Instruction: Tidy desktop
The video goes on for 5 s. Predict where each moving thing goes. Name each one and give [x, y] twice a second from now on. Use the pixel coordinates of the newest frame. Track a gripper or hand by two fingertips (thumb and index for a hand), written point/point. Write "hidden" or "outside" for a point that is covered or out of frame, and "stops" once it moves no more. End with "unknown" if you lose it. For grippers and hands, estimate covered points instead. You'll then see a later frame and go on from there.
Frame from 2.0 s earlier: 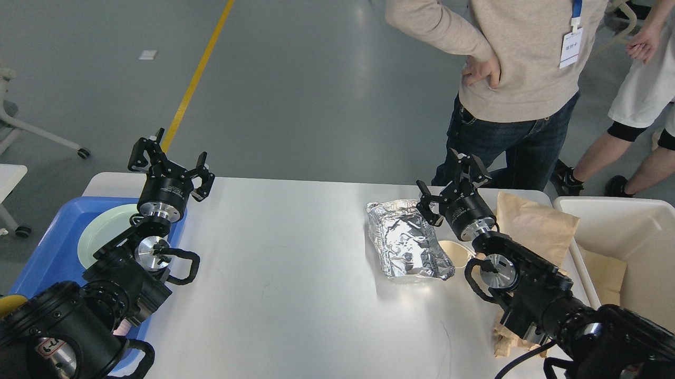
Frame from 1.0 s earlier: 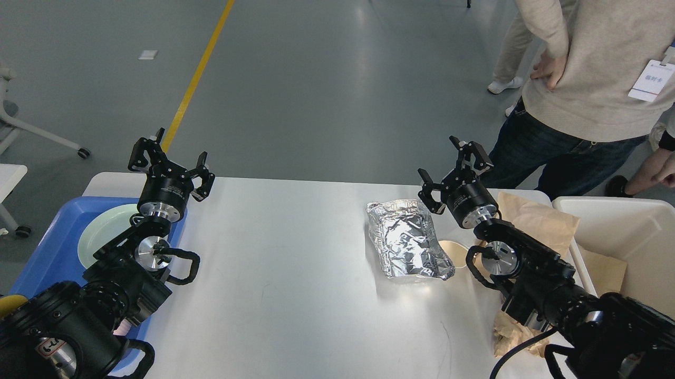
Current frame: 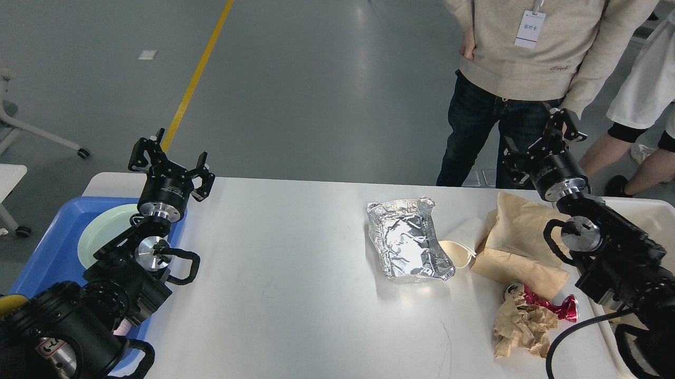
flat brown paper bag: [526, 244] [526, 244] [526, 244] [526, 244] [526, 244] [526, 244] [528, 246] [536, 252] [534, 231] [583, 162] [622, 130]
white paper cup: [462, 243] [462, 243] [462, 243] [462, 243] [462, 243] [462, 243] [462, 243] [462, 243] [459, 240] [465, 244] [474, 251]
hand on the left: [471, 46]/[469, 59] [458, 63]/[454, 74] [448, 84]/[441, 94] [448, 105]/[441, 115] [450, 109]/[444, 120] [450, 108]/[443, 119] [449, 108]/[441, 117] [442, 108]/[433, 113] [412, 108]/[402, 112] [374, 102]/[366, 107] [379, 109]/[372, 114]
hand on the right: [559, 122]/[563, 134] [539, 131]/[544, 142] [538, 134]/[544, 145] outside [552, 152]/[557, 162] [551, 147]/[556, 157] [550, 150]/[556, 159] [548, 145]/[554, 154] [514, 128]/[520, 136] [489, 108]/[497, 115] [472, 123]/[479, 130]
robot's right gripper: [540, 101]/[506, 133] [514, 100]/[493, 137] [446, 153]/[473, 171] [446, 198]/[486, 204] [461, 195]/[503, 196] [489, 214]/[530, 214] [492, 217]/[517, 217] [515, 227]/[515, 227] [523, 201]/[523, 201] [584, 115]/[584, 115] [641, 92]/[641, 92]

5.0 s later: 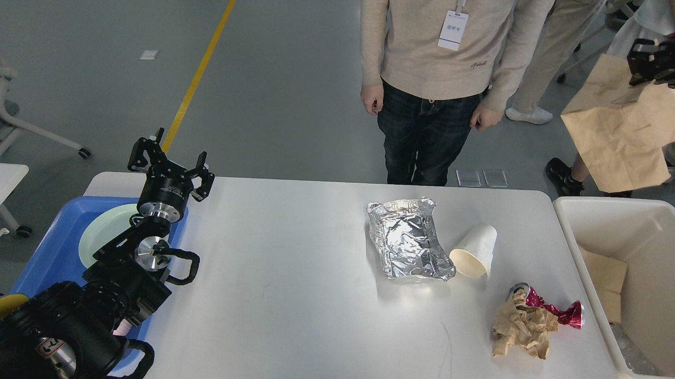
flat brown paper bag: [619, 125] [656, 221] [622, 326] stops
white paper cup: [475, 252] [469, 248] [471, 250] [469, 249] [470, 249] [470, 250] [469, 250] [471, 251] [477, 255] [502, 229] [548, 142]
hand on the left: [380, 108]/[372, 114] [375, 124]/[366, 129] [367, 144]/[359, 151] [346, 153]/[339, 161] [357, 131]/[349, 138] [367, 109]/[359, 116] [376, 93]/[369, 102] [371, 88]/[363, 95] [380, 93]/[372, 101] [384, 98]/[377, 106] outside
hand on the right: [471, 123]/[479, 130] [478, 126]/[487, 132] [474, 108]/[481, 114] [433, 86]/[439, 93] outside outside outside outside outside [472, 52]/[478, 60] [418, 107]/[429, 113]
robot's right gripper: [636, 86]/[636, 86] outside [671, 242]/outside [537, 160]/[583, 168] [487, 202]/[537, 204] [474, 205]/[514, 217] [458, 226]/[494, 240] [462, 235]/[498, 248] [470, 251]/[477, 253] [496, 227]/[497, 228] [535, 137]/[535, 138]

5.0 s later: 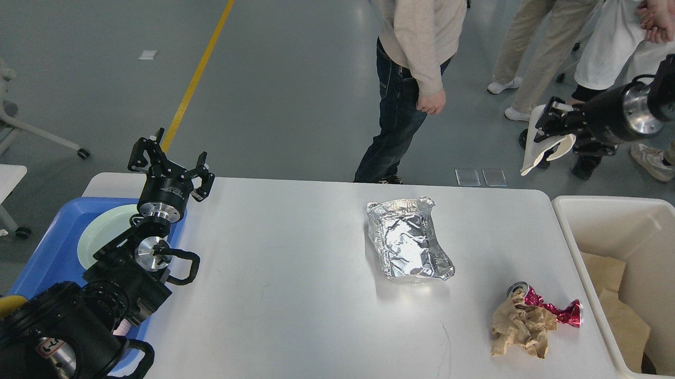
white paper cup: [545, 141] [611, 155] [671, 249] [652, 342] [650, 356] [648, 354] [648, 354] [648, 354] hidden hidden [648, 354]
aluminium foil tray: [408, 240] [408, 240] [408, 240] [408, 240] [408, 240] [408, 240] [408, 240] [408, 240] [409, 240] [411, 239] [425, 218]
hand on the left: outside outside [422, 109]/[417, 116] [357, 67]/[351, 74] [344, 37]/[337, 43] [326, 75]/[319, 82] [322, 75]/[316, 82] [348, 33]/[342, 39] outside [302, 91]/[295, 98] [261, 68]/[255, 75]
hand on the right: [418, 107]/[428, 114] [430, 102]/[440, 105] outside [460, 97]/[466, 103] [416, 98]/[425, 103] [444, 100]/[451, 105] [414, 109]/[422, 115] [382, 107]/[390, 114] [411, 132]/[419, 138] [406, 110]/[413, 116] [374, 103]/[380, 110]
robot's right gripper: [533, 141]/[534, 141] [597, 148]/[602, 151] [665, 227]/outside [616, 226]/[663, 246] [484, 169]/[528, 171] [452, 190]/[497, 189] [442, 235]/[481, 233] [427, 239]/[465, 236] [431, 240]/[455, 239] [440, 250]/[440, 250] [446, 232]/[446, 232]

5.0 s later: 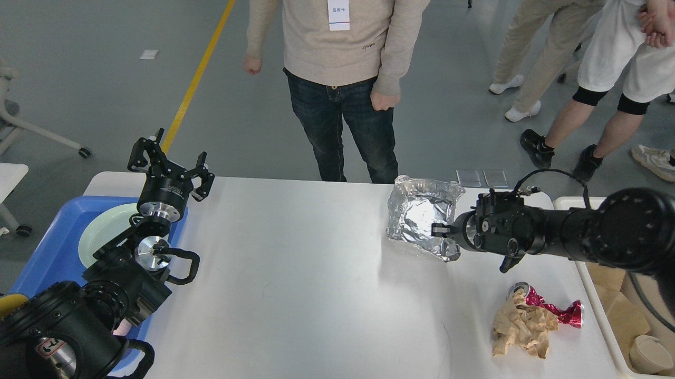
aluminium foil tray: [425, 217] [484, 141] [577, 173] [655, 236] [639, 313] [638, 318] stops
hand on the left: [259, 67]/[253, 74] [274, 105]/[268, 111] [272, 101]/[266, 107] [274, 97]/[267, 103] [294, 111]/[288, 117] [282, 102]/[276, 108] [285, 100]/[279, 107] [289, 101]/[282, 108] [288, 96]/[282, 103] [291, 101]/[284, 108] [295, 114]/[288, 120]
hand on the right: [372, 103]/[379, 109] [375, 94]/[381, 101] [379, 91]/[384, 98] [381, 89]/[386, 96] [383, 81]/[388, 89] [380, 83]/[385, 90] [378, 88]/[384, 95] [377, 92]/[382, 98] [378, 93]/[382, 100] [383, 90]/[389, 97] [392, 79]/[398, 86]
robot's right gripper: [448, 230]/[448, 230] [508, 154]/[508, 154] [584, 163]/[584, 163] [668, 247]/outside [653, 256]/outside [549, 187]/[596, 198] [520, 216]/[572, 218] [531, 281]/[582, 286] [501, 313]/[549, 320] [493, 320]/[524, 325] [500, 324]/[501, 324]

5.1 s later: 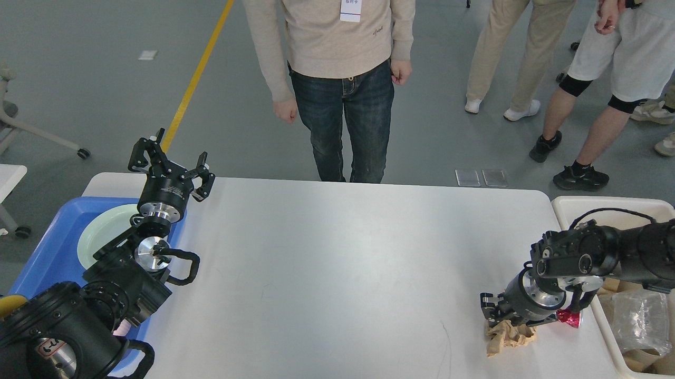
crumpled brown paper: [513, 327] [510, 259] [547, 161] [662, 233] [643, 300] [630, 339] stops
hand on the left: [295, 116]/[289, 122] [302, 119]/[295, 126] [300, 128]/[293, 135] [331, 176]/[315, 185] [333, 178]/[320, 193] [340, 185]/[322, 201] stops
hand on the right: [393, 78]/[399, 84] [396, 86]/[401, 93] [405, 112]/[410, 119] [427, 123]/[435, 131] [400, 93]/[404, 99] outside [408, 103]/[406, 111] [424, 102]/[422, 111] [439, 105]/[436, 114] [448, 120]/[445, 128] [452, 132]/[451, 140]
robot's right gripper: [496, 324]/[496, 324] [494, 237]/[494, 237] [542, 151]/[542, 151] [656, 218]/outside [638, 256]/outside [574, 223]/[620, 238] [521, 180]/[570, 187] [523, 235]/[574, 238] [517, 281]/[555, 312] [528, 276]/[551, 316] [550, 287]/[563, 331]

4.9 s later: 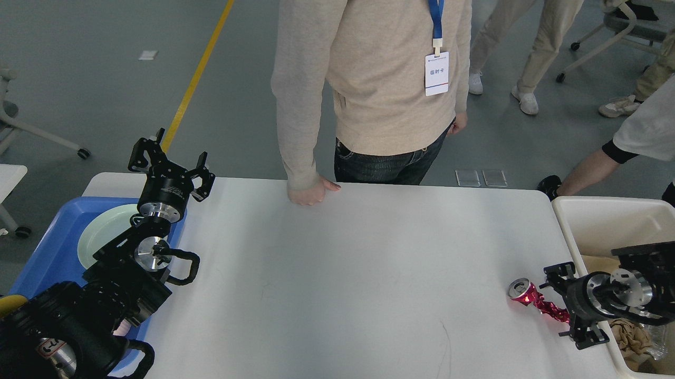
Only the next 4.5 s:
crushed red can: [545, 303] [545, 303] [544, 301] [541, 298] [536, 266] [555, 144] [604, 154] [654, 233] [606, 286] [606, 286]
hand on the left: [341, 187]/[322, 201] [340, 180]/[324, 194] [329, 181]/[323, 196] stops
hand on the right: [455, 126]/[451, 135] [443, 152]/[448, 159] outside outside outside [380, 75]/[379, 83] [376, 73]/[376, 82] [372, 72]/[372, 81] [378, 79]/[377, 89] [380, 84]/[381, 90]
robot's right gripper: [548, 286]/[563, 329] [554, 289]/[567, 331] [557, 298]/[564, 320] [552, 303]/[552, 303] [545, 268]/[545, 268] [565, 138]/[565, 138] [644, 153]/[644, 153] outside [658, 210]/outside [574, 130]/[569, 170]

